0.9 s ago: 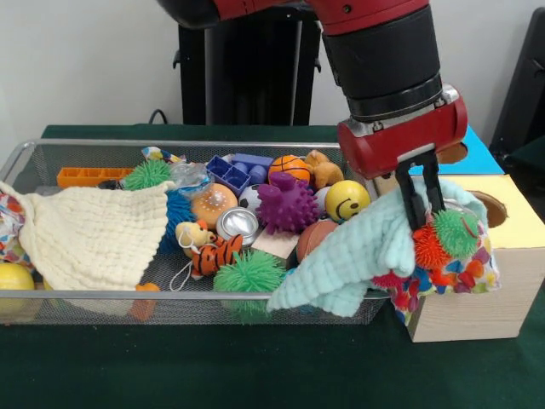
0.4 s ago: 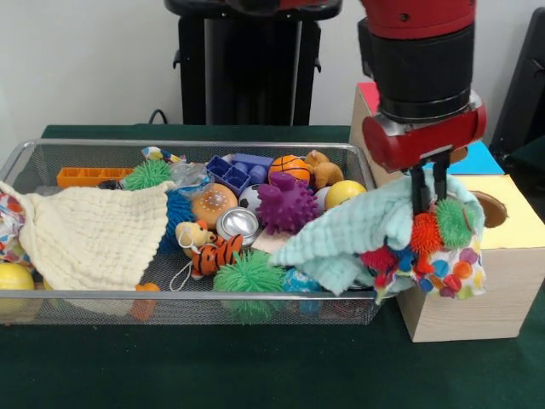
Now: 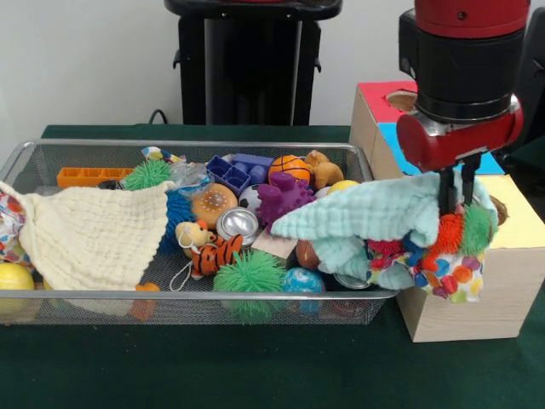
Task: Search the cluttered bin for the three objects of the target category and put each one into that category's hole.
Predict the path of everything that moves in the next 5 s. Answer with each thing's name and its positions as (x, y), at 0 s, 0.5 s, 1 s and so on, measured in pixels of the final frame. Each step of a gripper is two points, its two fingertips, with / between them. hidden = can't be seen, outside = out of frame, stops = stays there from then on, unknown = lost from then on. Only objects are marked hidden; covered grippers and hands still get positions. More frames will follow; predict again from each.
mint cloth with polka-dot side: (397, 232) (385, 277) (341, 278) (300, 254) (298, 199) (269, 186) (254, 217) stops
multicolored spiky caterpillar toy: (436, 239) (445, 286) (373, 297) (316, 262) (301, 194) (269, 176) (258, 268) stops
gripper: (457, 216)/(457, 216) (454, 263)/(454, 263) (364, 281)/(364, 281) (311, 250)/(311, 250) (292, 180)/(292, 180) (262, 161)/(260, 161) (293, 156)/(256, 167) (308, 155)/(272, 168) (360, 139)/(324, 153) (476, 143)/(442, 159) outside/(529, 192)

